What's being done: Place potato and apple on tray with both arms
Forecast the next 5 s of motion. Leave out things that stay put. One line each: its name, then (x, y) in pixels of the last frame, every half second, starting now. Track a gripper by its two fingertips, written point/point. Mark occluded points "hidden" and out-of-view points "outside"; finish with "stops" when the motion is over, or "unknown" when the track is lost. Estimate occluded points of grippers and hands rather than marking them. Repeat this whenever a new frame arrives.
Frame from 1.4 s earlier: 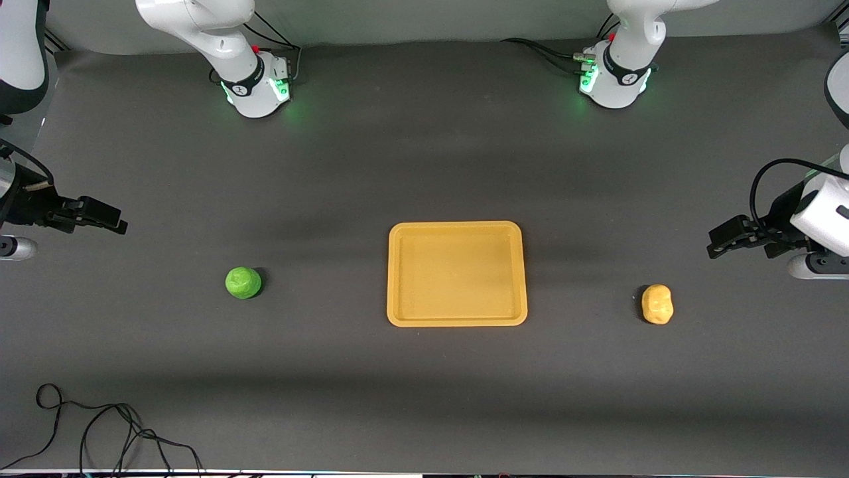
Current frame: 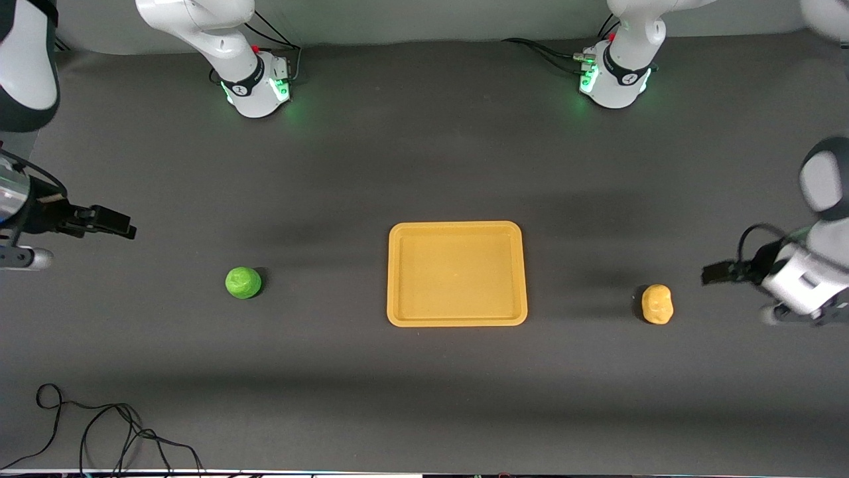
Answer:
green apple: (243, 281) (243, 281) (243, 281) (243, 281) (243, 281) (244, 281) (248, 283) (316, 279) (392, 275) (415, 281) (435, 287)
yellow potato: (657, 304) (657, 304) (651, 303) (636, 291) (625, 281) hidden hidden hidden (503, 270) stops
robot's left gripper: (706, 279)/(751, 279) (656, 308)/(693, 308) (635, 305)/(669, 306) (640, 302)/(663, 302) (550, 270)/(575, 267) (502, 276)/(524, 272) (493, 274)/(514, 270) (487, 276)/(518, 270) (530, 294)/(567, 286) (669, 292)/(713, 291) (717, 239)/(773, 240)
robot's right gripper: (87, 233)/(132, 234) (124, 257)/(167, 258) (168, 277)/(206, 277) (211, 280)/(245, 283) (223, 282)/(255, 285) (231, 280)/(263, 282) (237, 283)/(264, 286) (310, 275)/(338, 281) (387, 271)/(413, 277) (425, 275)/(450, 283) (416, 279)/(448, 291)

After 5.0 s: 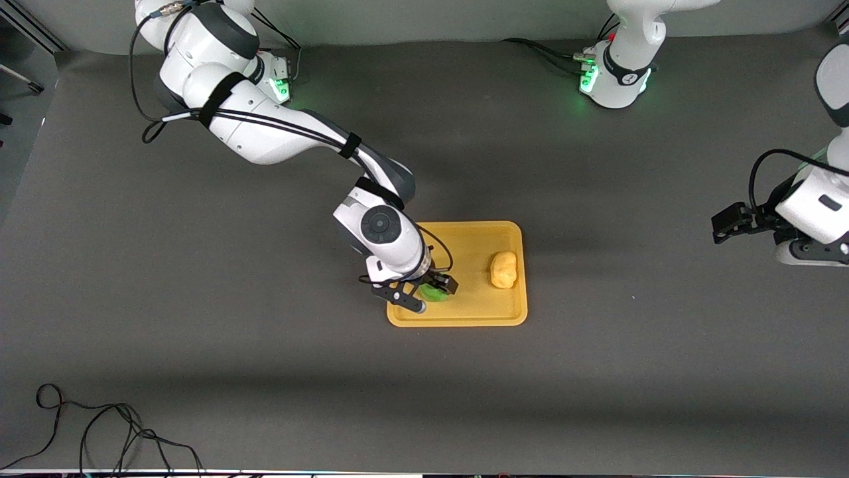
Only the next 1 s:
robot's right gripper: (417, 279)/(448, 291) (343, 276)/(383, 286) (201, 269)/(246, 272)

